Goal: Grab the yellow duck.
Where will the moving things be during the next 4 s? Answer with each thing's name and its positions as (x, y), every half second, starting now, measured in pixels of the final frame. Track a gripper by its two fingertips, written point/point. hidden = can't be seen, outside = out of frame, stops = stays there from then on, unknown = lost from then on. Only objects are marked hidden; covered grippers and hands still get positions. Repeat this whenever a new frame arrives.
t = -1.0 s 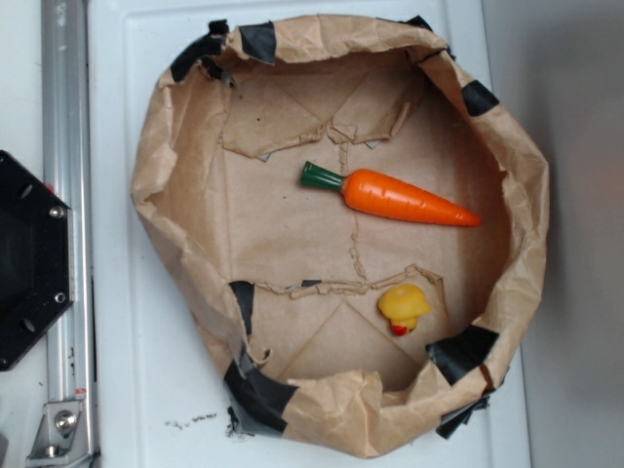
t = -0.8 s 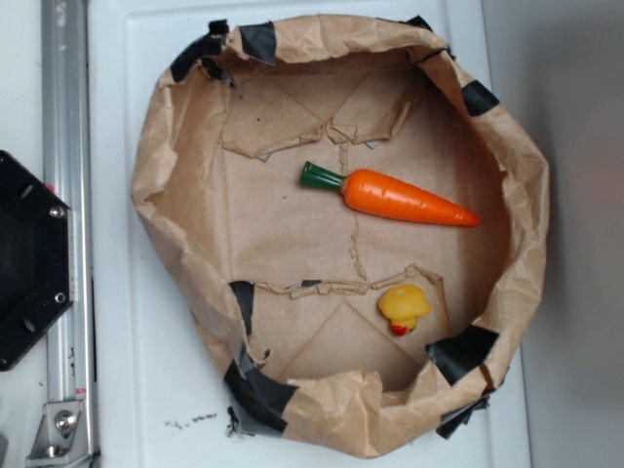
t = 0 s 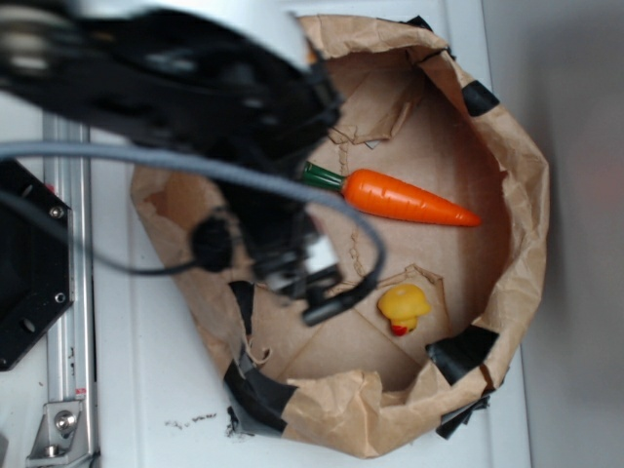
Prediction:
yellow rubber duck: (404, 308) (404, 308) (407, 314) (408, 311) (409, 308) hidden (409, 304) (379, 278) (349, 252)
black robot gripper: (239, 200)/(297, 175) (336, 216)/(395, 188) (390, 273)/(453, 239) (374, 292)/(441, 263) (359, 312)/(429, 288) (377, 300)/(433, 284) (392, 302)/(431, 291) (363, 276)/(403, 261) (333, 250)/(374, 232)

